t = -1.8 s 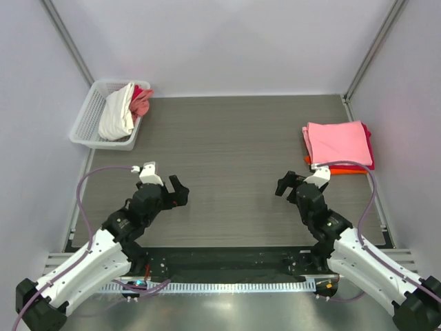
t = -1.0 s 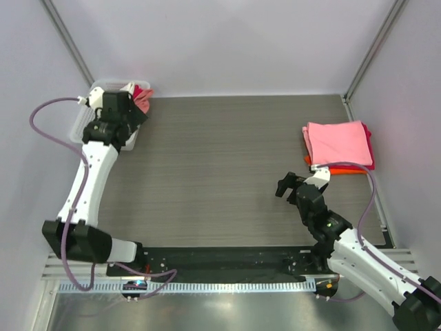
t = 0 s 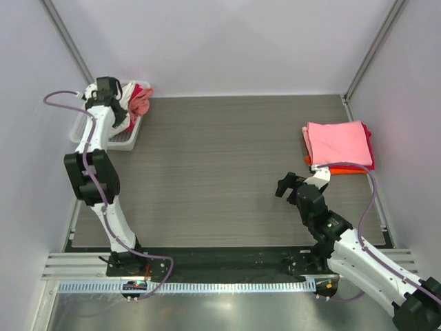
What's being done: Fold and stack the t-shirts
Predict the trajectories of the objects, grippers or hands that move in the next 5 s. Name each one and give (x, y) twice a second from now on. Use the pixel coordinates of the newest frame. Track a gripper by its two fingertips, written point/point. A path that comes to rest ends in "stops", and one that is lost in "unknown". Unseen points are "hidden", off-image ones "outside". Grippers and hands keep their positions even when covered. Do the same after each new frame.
white and green Charlie Brown t-shirt: (116, 110) (148, 134) (232, 160) (216, 176) (207, 183) (207, 183) (207, 179) (222, 183) (240, 193) (248, 201) (262, 207)
robot's left gripper: (119, 122)/(119, 122) (80, 76)/(80, 76) (242, 131)/(242, 131) (176, 162)/(195, 149) (175, 179)/(197, 173) (171, 180)/(193, 174) (162, 182)/(185, 175) (157, 178)/(180, 172) (182, 184)/(207, 183) (201, 186)/(226, 190) (221, 189)/(239, 194)
robot's right gripper: (279, 182)/(301, 187) (279, 182)/(301, 188) (279, 182)/(301, 187) (279, 181)/(301, 187) (259, 193)/(270, 193) (236, 198)/(244, 201) (225, 188)/(225, 188) (200, 142)/(200, 142) (255, 182)/(255, 182) (292, 203)/(292, 203) (305, 206)/(305, 206)

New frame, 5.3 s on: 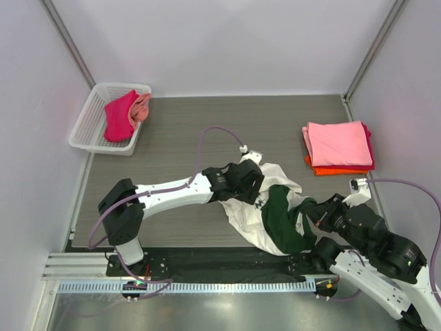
white and green Charlie Brown t-shirt: (271, 212) (259, 202) (241, 193) (224, 192) (222, 191) (222, 190) (222, 190) (218, 180) (207, 164) (204, 174) (206, 183)
robot's left gripper: (237, 189)/(253, 196) (248, 196)/(248, 196) (165, 138)/(165, 138) (142, 182)/(156, 171) (170, 169)/(188, 163) (183, 172)/(194, 170) (190, 175)/(190, 175) (167, 154)/(167, 154) (107, 145)/(108, 145) (68, 127)/(68, 127) (116, 151)/(116, 151)
robot's right gripper: (304, 207)/(304, 207) (302, 207)/(302, 207) (292, 187)/(292, 187) (291, 185)/(291, 185) (295, 173)/(296, 173) (294, 171)/(295, 171) (293, 170)/(293, 170) (301, 160)/(301, 160) (312, 151)/(312, 151) (336, 139)/(336, 139) (299, 148)/(299, 148)

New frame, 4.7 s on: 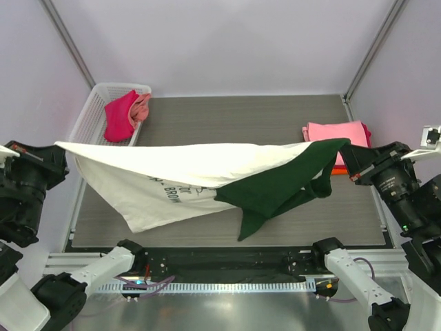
white and green Charlie Brown t-shirt: (204, 180) (208, 184) (207, 186) (207, 187) (207, 187) (207, 186) (208, 167) (229, 139) (259, 190) (239, 198) (230, 132)
robot's left gripper: (65, 141)/(65, 141) (126, 153)/(126, 153) (134, 151)/(135, 151) (140, 152)/(140, 152) (139, 152)/(140, 152) (141, 152)/(141, 152) (138, 112)/(139, 112) (125, 102)/(125, 102) (55, 126)/(55, 126) (124, 118)/(124, 118) (120, 59)/(120, 59)
robot's right gripper: (339, 141)/(339, 141) (289, 149)/(289, 149) (274, 158)/(289, 163) (266, 210)/(275, 213) (259, 206)/(266, 209) (255, 194)/(255, 194) (264, 99)/(264, 99) (288, 48)/(288, 48) outside (326, 48)/(326, 48) (311, 7)/(311, 7)

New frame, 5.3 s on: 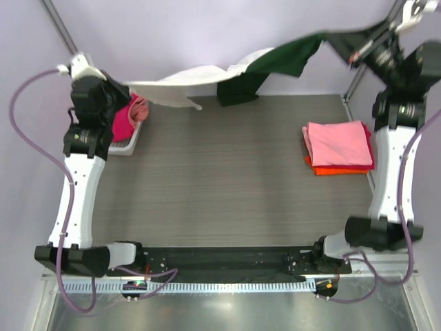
white and green Charlie Brown t-shirt: (227, 77) (227, 143) (229, 179) (227, 181) (230, 170) (243, 155) (252, 162) (253, 127) (255, 92) (252, 118) (253, 182)
robot's left gripper: (127, 89)/(127, 89) (142, 158)/(142, 158) (138, 188)/(138, 188) (133, 197)/(133, 197) (140, 185)/(140, 185) (110, 120)/(110, 120) (132, 101)/(132, 101) (149, 50)/(149, 50) (145, 56)/(145, 56) (139, 87)/(139, 87) (81, 100)/(81, 100)
robot's right gripper: (326, 35)/(326, 35) (305, 155)/(305, 155) (307, 185)/(307, 185) (303, 174)/(303, 174) (294, 148)/(294, 148) (368, 106)/(368, 106) (384, 68)/(384, 68) (310, 18)/(310, 18) (349, 3)/(349, 3) (351, 57)/(351, 57) outside

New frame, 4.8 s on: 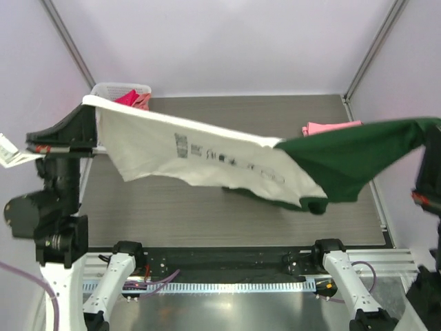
white and green Charlie Brown t-shirt: (252, 159) (250, 196) (241, 172) (237, 163) (234, 155) (231, 148) (228, 145) (226, 141) (226, 140) stops
robot's left gripper: (92, 96)/(92, 96) (106, 91)/(106, 91) (147, 78)/(147, 78) (137, 51)/(137, 51) (163, 148)/(163, 148) (151, 182)/(151, 182) (150, 178)/(150, 178) (157, 173)/(157, 173) (155, 166)/(155, 166) stops
robot's right gripper: (437, 113)/(437, 113) outside (314, 8)/(314, 8) outside (300, 141)/(300, 141) (300, 181)/(300, 181) (300, 165)/(300, 165) (296, 127)/(296, 127) (284, 123)/(284, 123) (281, 115)/(281, 115) (275, 108)/(275, 108)

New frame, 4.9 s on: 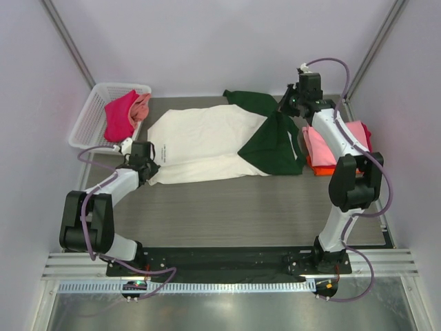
white and green Charlie Brown t-shirt: (225, 138) (224, 137) (224, 137) (224, 137) (224, 137) (224, 137) (225, 137) (223, 139) (227, 150) (227, 155) (227, 156)
robot's left gripper: (153, 170)/(153, 170) (155, 161)/(155, 161) (154, 157)/(155, 156) (143, 158)/(153, 151) (146, 185)/(156, 174) (148, 184)/(156, 173) (152, 178)/(155, 172) (144, 174)/(144, 174) (143, 185)/(143, 185) (135, 202)/(144, 188) (134, 193)/(145, 180)
robot's right gripper: (276, 109)/(276, 109) (274, 105)/(274, 105) (266, 97)/(277, 101) (279, 130)/(292, 138) (291, 162)/(299, 173) (294, 166)/(294, 166) (296, 166)/(296, 166) (301, 164)/(301, 164) (308, 180)/(308, 181) (303, 174)/(308, 180) (277, 166)/(282, 170)

